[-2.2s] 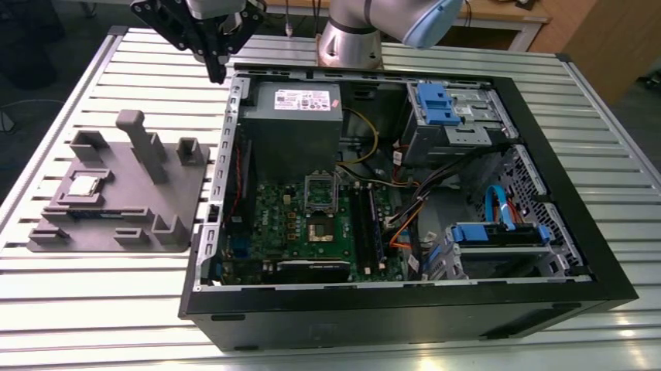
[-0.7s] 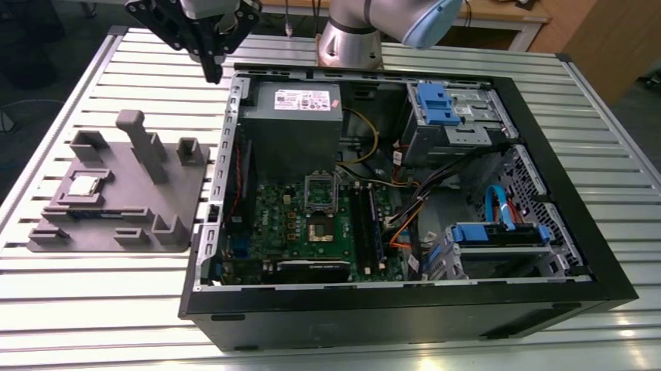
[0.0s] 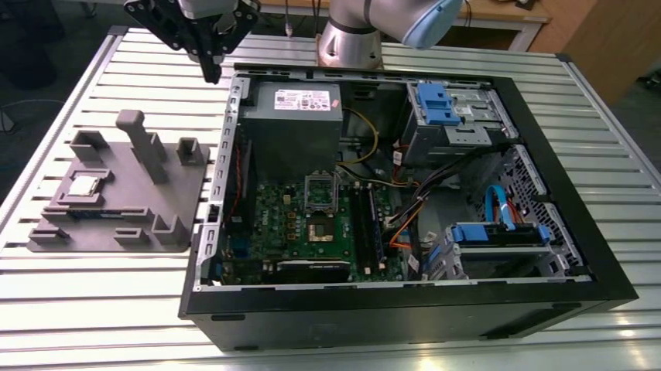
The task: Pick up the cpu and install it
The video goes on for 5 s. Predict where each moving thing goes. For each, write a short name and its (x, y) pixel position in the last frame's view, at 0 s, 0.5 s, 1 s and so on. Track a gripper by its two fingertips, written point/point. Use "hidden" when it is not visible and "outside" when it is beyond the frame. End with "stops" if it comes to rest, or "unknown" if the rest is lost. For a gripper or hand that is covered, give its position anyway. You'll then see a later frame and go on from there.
gripper: (216, 82)/(216, 82) (215, 82)/(215, 82) (214, 82)/(213, 82) (211, 82)/(211, 82) (210, 82)/(210, 82) (210, 82)/(210, 82) (209, 82)/(209, 82) (207, 82)/(206, 82) (202, 82)/(202, 82) (198, 82)/(198, 82) (194, 82)/(194, 82)

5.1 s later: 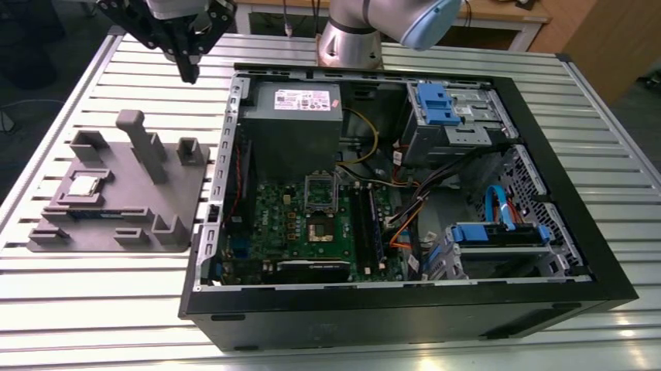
gripper: (193, 82)/(193, 82) (189, 82)/(189, 82) (186, 82)/(186, 82) (185, 82)/(184, 82) (184, 82)/(184, 82) (183, 82)/(183, 82) (182, 82)/(181, 82) (180, 82)/(180, 82) stops

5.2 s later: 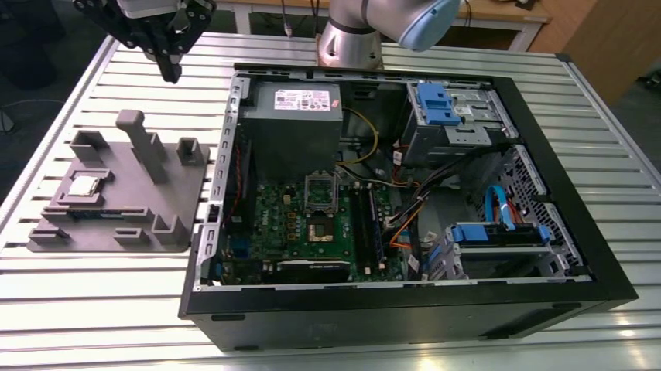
gripper: (176, 82)/(176, 82) (174, 82)/(174, 82) (173, 82)/(173, 82) (172, 82)/(171, 82) (170, 82)/(170, 82) (168, 82)/(168, 82) (166, 82)/(166, 82) (163, 82)/(163, 82) stops

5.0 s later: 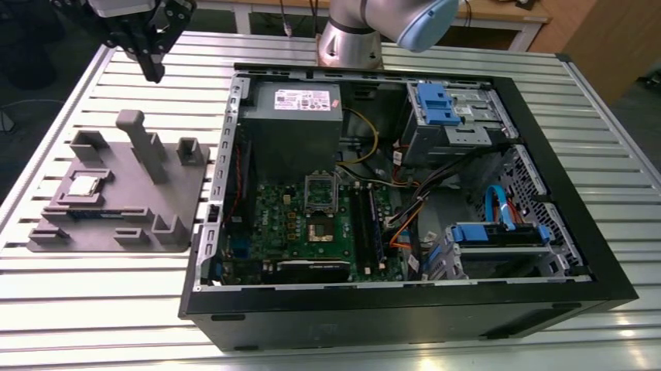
gripper: (158, 82)/(158, 82) (157, 82)/(157, 82) (154, 82)/(154, 82) (153, 82)/(152, 82) (151, 82)/(151, 82) (148, 82)/(148, 82) (146, 82)/(146, 82) (144, 82)/(144, 82) stops

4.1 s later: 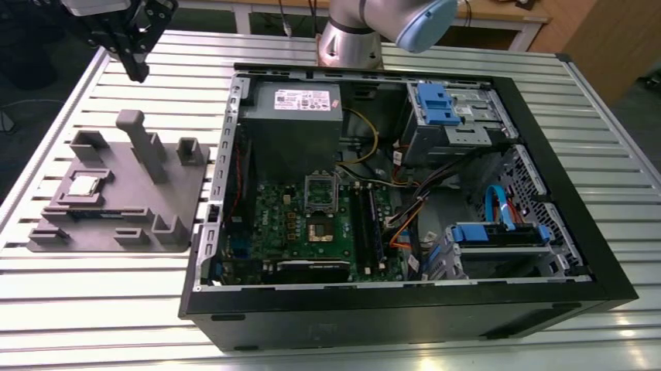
gripper: (143, 82)/(142, 82) (141, 82)/(141, 82) (140, 81)/(140, 81) (137, 82)/(137, 82) (136, 82)/(136, 82) (134, 82)/(134, 82) (133, 82)/(133, 82) stops

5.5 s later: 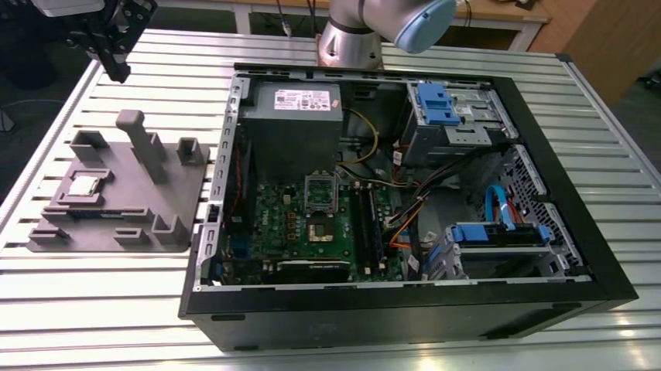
gripper: (124, 82)/(124, 82) (123, 82)/(122, 82) (121, 82)/(121, 82) (120, 82)/(120, 82) (119, 82)/(119, 82) (119, 82)/(119, 82) (115, 82)/(115, 82) (106, 82)/(106, 82) (93, 82)/(93, 82) (78, 82)/(78, 82) (66, 82)/(65, 82)

